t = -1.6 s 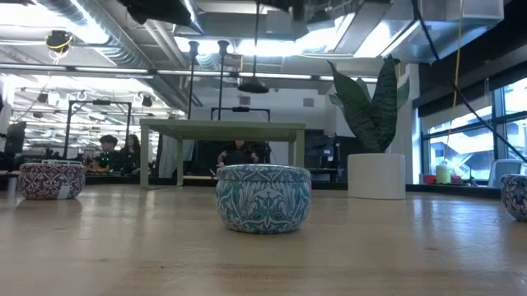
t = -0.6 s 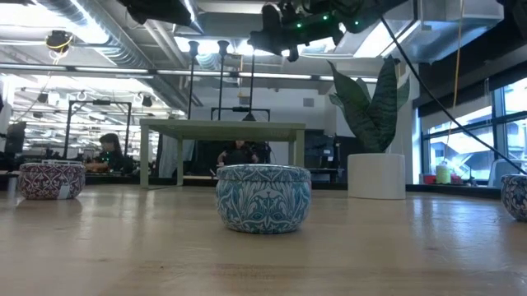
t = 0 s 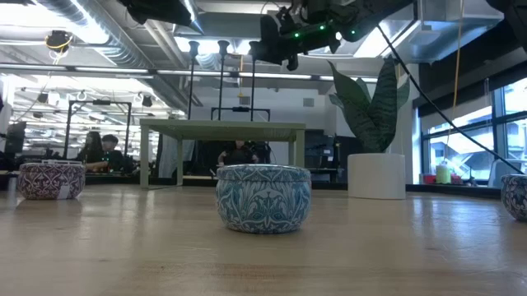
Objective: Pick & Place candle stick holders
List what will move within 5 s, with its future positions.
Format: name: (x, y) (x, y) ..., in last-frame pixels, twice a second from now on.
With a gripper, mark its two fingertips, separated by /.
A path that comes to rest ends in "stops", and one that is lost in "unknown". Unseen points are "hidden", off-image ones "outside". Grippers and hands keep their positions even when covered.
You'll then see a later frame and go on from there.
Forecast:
black candlestick holder: hidden hidden hidden hidden hidden hidden hidden (502, 9) (493, 7) (484, 4) (464, 55)
robot's right gripper: (248, 52)/(252, 56) (246, 51)/(253, 58) (251, 33)/(258, 41) outside outside outside outside outside outside outside outside

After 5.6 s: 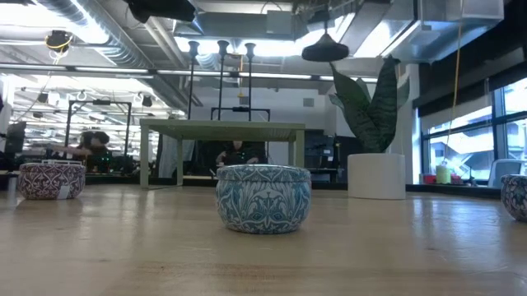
black candlestick holder: (325, 35) (306, 42) (296, 56) (286, 71) (283, 80) stops
robot's right gripper: outside outside (276, 34)/(279, 37) (273, 49)/(276, 52) (274, 56)/(277, 58) (276, 58)/(279, 60) (278, 60)/(282, 62) (278, 64)/(282, 67) (276, 63)/(280, 65) (276, 67)/(280, 70) (278, 78)/(282, 80)

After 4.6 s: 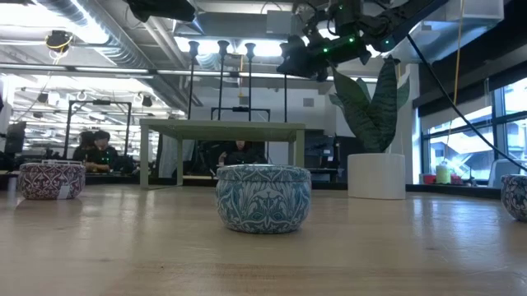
robot's right gripper: (277, 71)/(280, 73) (278, 78)/(282, 80) (278, 76)/(281, 77) (279, 75)/(280, 76) (276, 72)/(277, 73) (274, 72)/(276, 73) (275, 69)/(276, 70) (274, 79)/(276, 80) (272, 79)/(274, 80) (271, 79)/(276, 81) (276, 85)/(282, 88)

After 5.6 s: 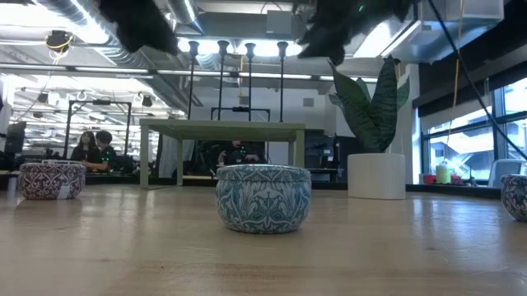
red and white patterned candle tin: (52, 181) (52, 181) (52, 181) (52, 181) (52, 181) (52, 181) (57, 174) (60, 178) (64, 182) (70, 182) (105, 150)
robot's left gripper: (179, 52)/(178, 45) (158, 95)/(156, 87) (162, 140)/(152, 130) (129, 114)/(118, 104) (66, 115)/(46, 106) (44, 152)/(18, 154) (61, 174)/(32, 181) (63, 173)/(33, 176) (79, 169)/(50, 173) (93, 172)/(71, 176) (84, 180)/(58, 183)
robot's right gripper: (296, 45)/(297, 56) outside outside (298, 12)/(296, 30) (286, 74)/(286, 87) (274, 88)/(274, 99) (268, 80)/(269, 92) stops

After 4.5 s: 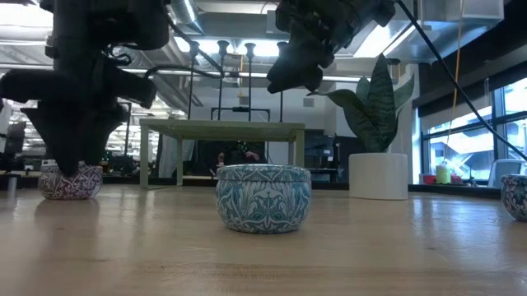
red and white patterned candle tin: (70, 182) (105, 150) (139, 119) (174, 87) (177, 99) (181, 110) stops
robot's left gripper: (93, 172)/(71, 176) (84, 180)/(58, 183) (110, 152)/(90, 146) (174, 83)/(175, 84) (174, 95)/(184, 99) (177, 108)/(189, 111) (176, 113)/(189, 117) stops
robot's right gripper: (269, 80)/(269, 91) (269, 80)/(269, 92) (284, 81)/(283, 93) (295, 79)/(295, 91) stops

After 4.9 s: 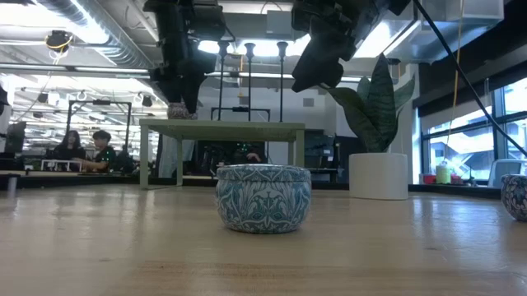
robot's left gripper: (179, 113)/(191, 114) (179, 113)/(191, 114) (179, 112)/(190, 114) (180, 112)/(190, 114) (181, 108)/(190, 113) (190, 87)/(199, 90) (189, 41)/(197, 32) (174, 44)/(177, 30) (189, 68)/(194, 54) (208, 123)/(210, 116) (275, 137)/(251, 114)
robot's right gripper: (294, 79)/(294, 91) (294, 79)/(294, 91) (294, 79)/(294, 91) (294, 79)/(294, 91) (294, 79)/(294, 91) (295, 79)/(294, 91) (301, 85)/(297, 93) (292, 74)/(289, 83) (290, 68)/(286, 80) (320, 83)/(314, 97) (340, 93)/(333, 107)

